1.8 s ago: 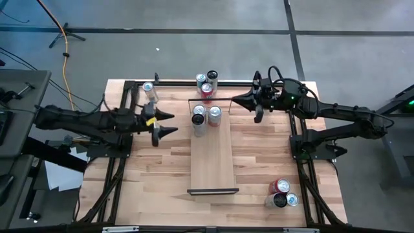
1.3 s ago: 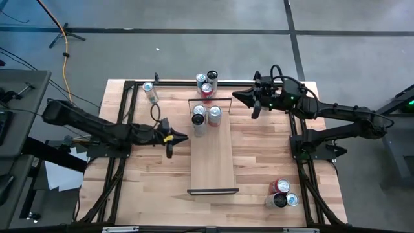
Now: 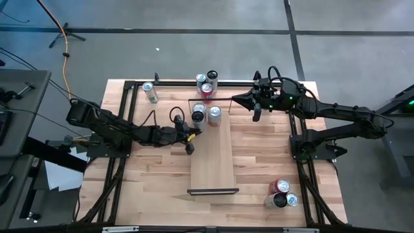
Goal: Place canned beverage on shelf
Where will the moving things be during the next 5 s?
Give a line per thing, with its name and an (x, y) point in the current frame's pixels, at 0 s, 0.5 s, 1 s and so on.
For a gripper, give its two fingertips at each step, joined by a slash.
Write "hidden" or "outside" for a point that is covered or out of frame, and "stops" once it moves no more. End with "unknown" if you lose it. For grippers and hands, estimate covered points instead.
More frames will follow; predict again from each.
robot's left gripper: (200, 130)/(200, 130) (198, 133)/(198, 133) (170, 106)/(170, 106) (172, 104)/(172, 104) (166, 101)/(166, 101) stops
robot's right gripper: (232, 97)/(232, 97) (232, 100)/(232, 100) (232, 101)/(232, 101) (232, 104)/(232, 104) (232, 102)/(232, 102) (225, 92)/(225, 87) (200, 71)/(211, 61) (203, 70)/(218, 68) (206, 74)/(220, 74) (207, 74)/(222, 75) (209, 78)/(223, 79)

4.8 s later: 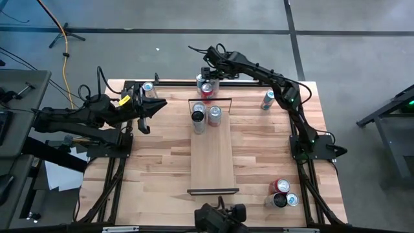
tall silver can with black lid: (213, 80) (216, 79) (219, 78) (223, 77) (228, 76) (233, 75) (231, 98) (228, 127) (226, 132) hidden hidden
robot's left gripper: (166, 101)/(166, 101) (166, 101)/(166, 101) (165, 100)/(165, 100) (161, 95)/(161, 95) (156, 83)/(160, 89) (155, 83)/(162, 92) (156, 84)/(162, 94) (157, 85)/(163, 94) (159, 86)/(166, 95) stops
robot's right gripper: (209, 77)/(223, 77) (210, 78)/(223, 78) (213, 79)/(222, 78) (218, 65)/(227, 62) (229, 62)/(238, 57) (231, 68)/(240, 62) (238, 98)/(245, 89) (228, 129)/(234, 119) (224, 130)/(232, 123) (217, 129)/(228, 126) (213, 126)/(224, 124)

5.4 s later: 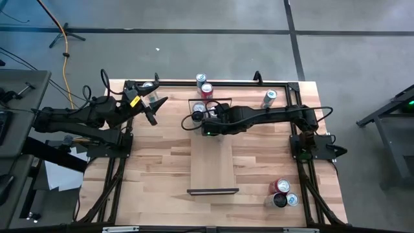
robot's right gripper: (212, 126)/(225, 123) (211, 119)/(224, 113) (218, 124)/(217, 108) (222, 131)/(220, 118) (221, 135)/(218, 122) (219, 136)/(216, 123) (218, 135)/(216, 124) (213, 125)/(216, 115) (211, 126)/(215, 116) (210, 128)/(213, 116) (214, 124)/(216, 112)

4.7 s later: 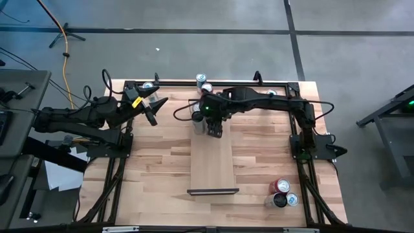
robot's right gripper: (209, 126)/(212, 114) (223, 130)/(224, 119) (215, 140)/(215, 140) (215, 135)/(215, 135) (215, 131)/(215, 131) (213, 130)/(213, 130) (214, 128)/(214, 128) (214, 130)/(214, 130) (231, 135)/(231, 135) (242, 131)/(242, 131) (242, 120)/(242, 120)

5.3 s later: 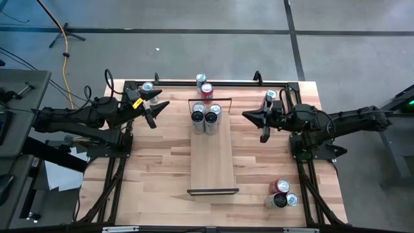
robot's left gripper: (162, 91)/(168, 100) (163, 92)/(168, 102) (163, 92)/(168, 102) (163, 92)/(168, 102) (163, 92)/(168, 102) (163, 92)/(168, 101) (158, 87)/(165, 95) (148, 78)/(160, 84) (139, 78)/(153, 81) (156, 77)/(167, 79) (162, 83)/(165, 94)

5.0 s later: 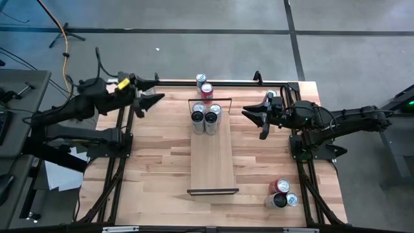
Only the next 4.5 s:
tall silver can with black lid: (276, 201) (276, 201) (276, 201) (276, 201) (276, 201) (276, 201) hidden hidden (253, 167) (230, 134)
robot's left gripper: (162, 83)/(165, 94) (168, 89)/(172, 100) (166, 87)/(170, 98) (166, 89)/(170, 101) (165, 94)/(170, 107) stops
robot's right gripper: (242, 111)/(243, 107) (240, 114)/(244, 102) (254, 150)/(255, 138) (279, 188)/(294, 180) (273, 205)/(291, 200) (271, 207)/(290, 202) (276, 206)/(287, 203) (277, 208)/(288, 203) (257, 168)/(266, 163) (236, 137)/(242, 129)

